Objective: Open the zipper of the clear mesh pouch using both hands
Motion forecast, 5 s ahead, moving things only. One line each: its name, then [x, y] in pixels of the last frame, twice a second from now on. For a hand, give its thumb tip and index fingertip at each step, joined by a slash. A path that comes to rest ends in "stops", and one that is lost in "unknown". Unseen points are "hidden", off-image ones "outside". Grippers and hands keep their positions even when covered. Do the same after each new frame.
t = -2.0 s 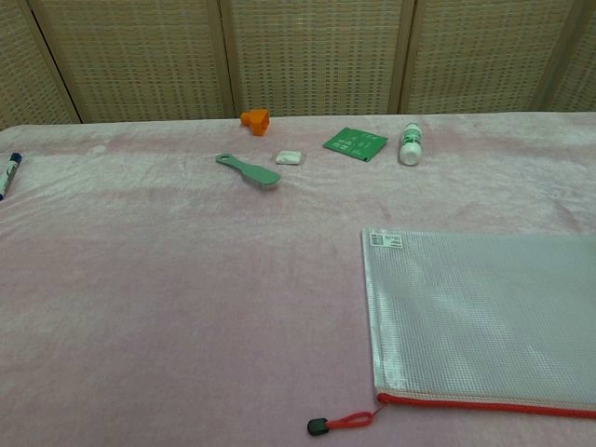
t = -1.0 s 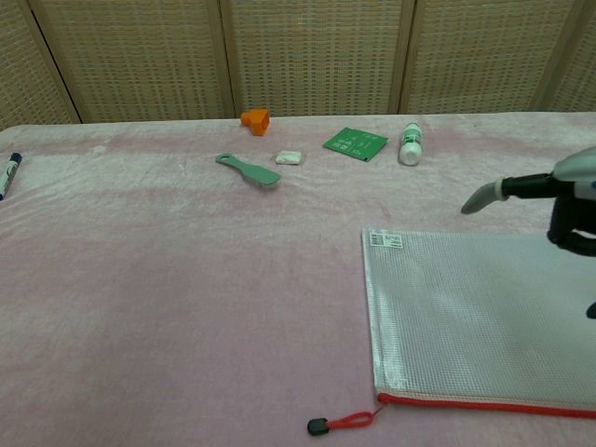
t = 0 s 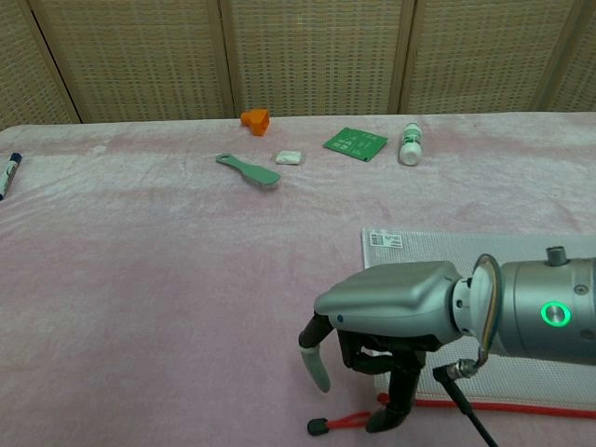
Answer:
clear mesh pouch with red zipper: [498, 318] [498, 318] [498, 318] [498, 318] [498, 318] [498, 317] [490, 306] [452, 291] [424, 283] [424, 281] [398, 280]
right robot hand: [369, 428]/[326, 390] [344, 439]/[313, 405] [354, 435]/[332, 407] [350, 427]/[342, 413] [348, 425]/[346, 415] [332, 400]/[330, 390] [305, 285]/[305, 274] [269, 170]/[271, 160] [254, 113]/[258, 103] [257, 107]/[261, 96] [233, 102]/[238, 92]
left robot hand: outside outside outside outside outside outside outside outside outside [82, 201]/[120, 102] [145, 196]/[178, 117]

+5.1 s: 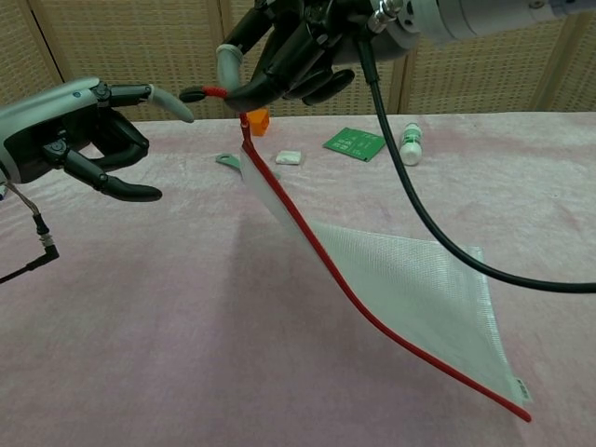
clear mesh pouch with red zipper: [391, 280] [393, 282] [393, 282] [396, 281] [392, 279] [371, 258] [334, 213] [292, 156] [264, 120] [250, 112] [225, 145]
right robot hand: [227, 101]/[232, 91] [236, 102]/[240, 92] [237, 104]/[241, 94] [249, 96]/[253, 86] [259, 94]/[263, 83] [276, 122]/[279, 111] [296, 152]/[297, 141] [318, 176]/[317, 165] [368, 204]/[367, 195] [414, 229]/[413, 221] [444, 252]/[396, 203]
left robot hand: [160, 195]/[192, 120] [204, 200]/[234, 129] [240, 197]/[268, 129] [254, 176]/[258, 156] [252, 161]/[255, 152] [250, 132]/[255, 124] [235, 91]/[239, 83] [210, 42]/[213, 34] [162, 6]/[167, 5] [120, 0]/[126, 0] [131, 8]/[133, 1]

